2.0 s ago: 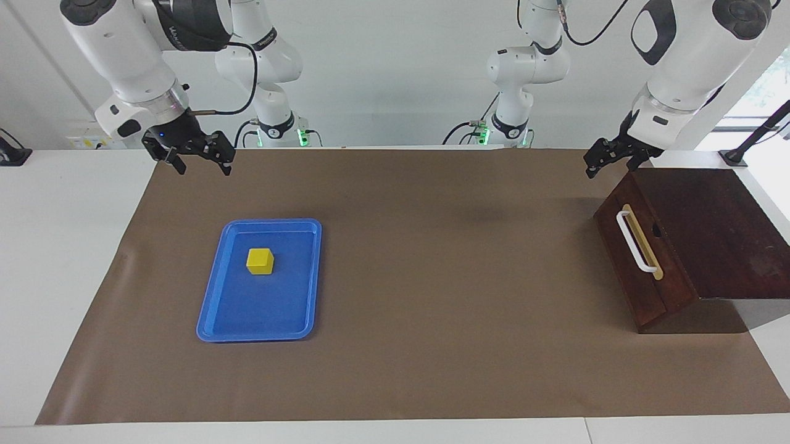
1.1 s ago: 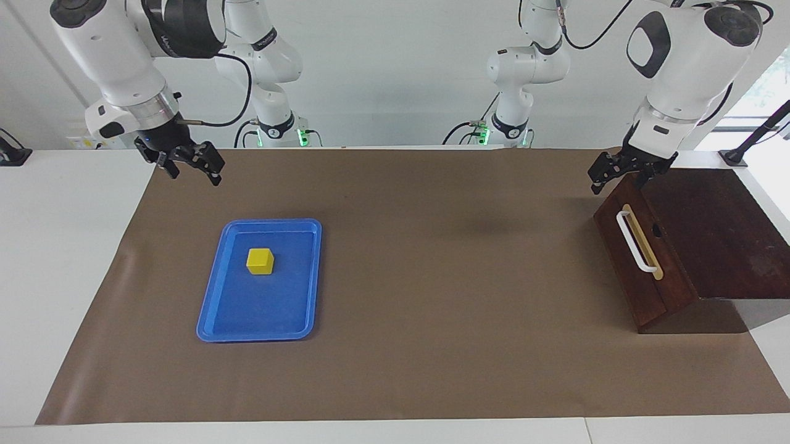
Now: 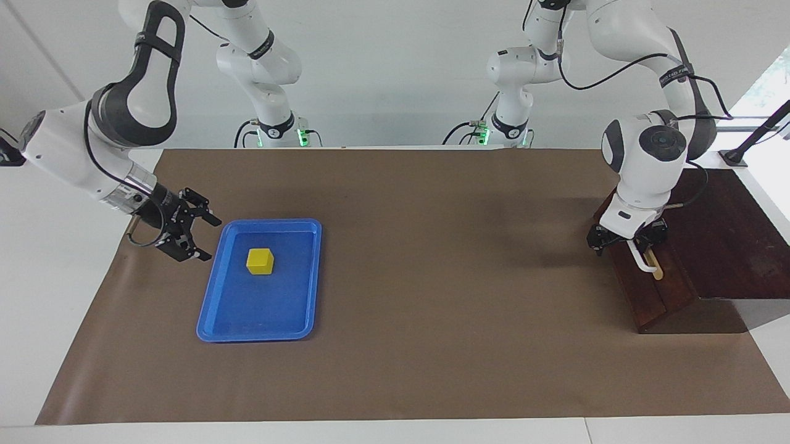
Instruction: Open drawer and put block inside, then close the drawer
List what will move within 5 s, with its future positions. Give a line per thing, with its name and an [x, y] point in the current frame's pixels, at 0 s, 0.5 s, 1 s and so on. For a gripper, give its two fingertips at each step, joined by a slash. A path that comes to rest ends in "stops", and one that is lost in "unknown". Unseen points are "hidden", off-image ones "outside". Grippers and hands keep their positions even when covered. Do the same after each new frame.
yellow block: [260, 261] [260, 261] [260, 261] [260, 261] [260, 261] [260, 261] [260, 261] [260, 261] [259, 261] [285, 256] [335, 250]
wooden drawer with white handle: [685, 248] [677, 248] [642, 250] [622, 250] stops
robot's left gripper: [601, 253]/[641, 250] [590, 256]/[629, 254] [549, 257]/[588, 256] [532, 255]/[571, 254] [544, 244]/[585, 240] [545, 227]/[580, 212] [565, 220]/[582, 194] [565, 220]/[579, 192] [565, 219]/[578, 192] [565, 219]/[577, 191] [561, 221]/[562, 190]
robot's right gripper: [219, 226]/[210, 258] [233, 231]/[227, 262] [242, 233]/[236, 264] [246, 239]/[239, 269] [249, 244]/[241, 273] [253, 246]/[245, 276] [258, 248]/[251, 277] [261, 252]/[255, 274] [261, 255]/[256, 272] [277, 249]/[275, 267] [362, 236]/[365, 254]

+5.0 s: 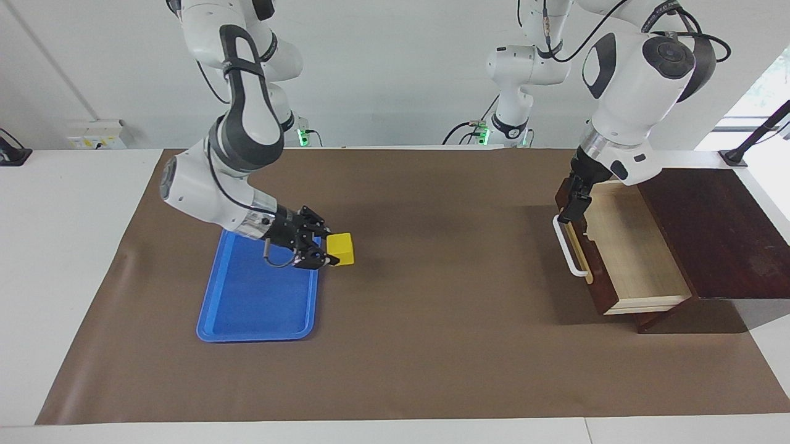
yellow block: [339, 249] [430, 223] [435, 229] [434, 231] [433, 231] [433, 231] [433, 231] [433, 231] [433, 231] [436, 233] [471, 225]
robot's left gripper: [559, 222]/[559, 190] [517, 254]/[508, 219] [478, 244]/[467, 210] [455, 239]/[447, 207] [448, 238]/[441, 207] [443, 238]/[437, 208] [443, 237]/[439, 219] [443, 237]/[439, 219] [442, 237]/[439, 219] [445, 239]/[441, 221] [473, 233]/[469, 214]
robot's right gripper: [368, 234]/[371, 252] [430, 213]/[433, 231] [430, 222]/[431, 241] [430, 223]/[431, 242] [430, 223]/[431, 242] [429, 224]/[431, 243] [429, 223]/[431, 241] [429, 223]/[431, 242] [429, 223]/[431, 242] [424, 223]/[425, 248] [413, 222]/[413, 254]

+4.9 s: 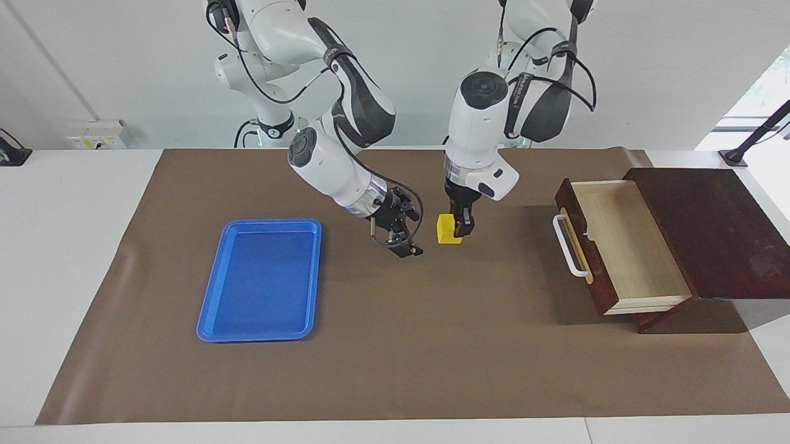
yellow block: [449, 229] [564, 206] [638, 219] [617, 229] [607, 234] [609, 234] [611, 234] [622, 233] hidden hidden hidden
wooden drawer with white handle: [622, 250] [622, 250] [622, 250] [622, 250] [622, 250] [622, 250] [625, 250] [635, 249] [665, 249] [683, 248] [685, 248]
robot's left gripper: [459, 236]/[456, 217] [579, 210]/[571, 190] [656, 224]/[646, 205] [623, 239]/[614, 221] [622, 240]/[613, 222] [637, 232]/[618, 201] [556, 248]/[545, 216] [593, 255]/[580, 224] [645, 252]/[628, 222] [654, 251]/[640, 220] [614, 216]/[631, 192]
robot's right gripper: [419, 222]/[419, 252] [352, 217]/[362, 245] [241, 190]/[275, 199] [182, 177]/[223, 179] stops

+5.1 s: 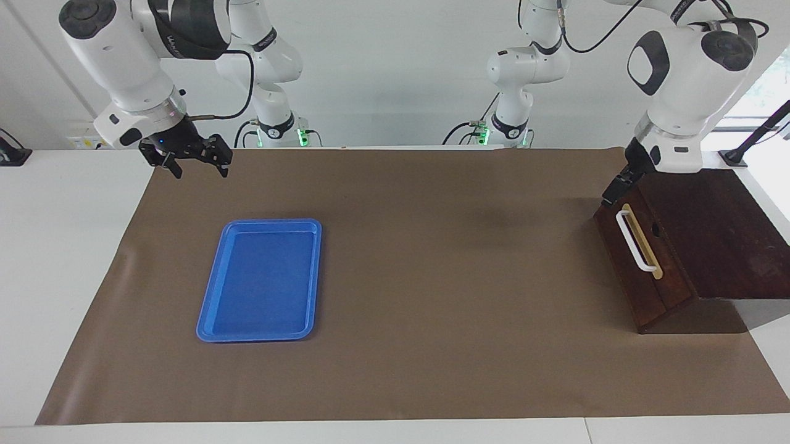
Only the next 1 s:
robot's left gripper: [609, 204]/[631, 183] [594, 183]/[627, 171] [590, 181]/[627, 176]

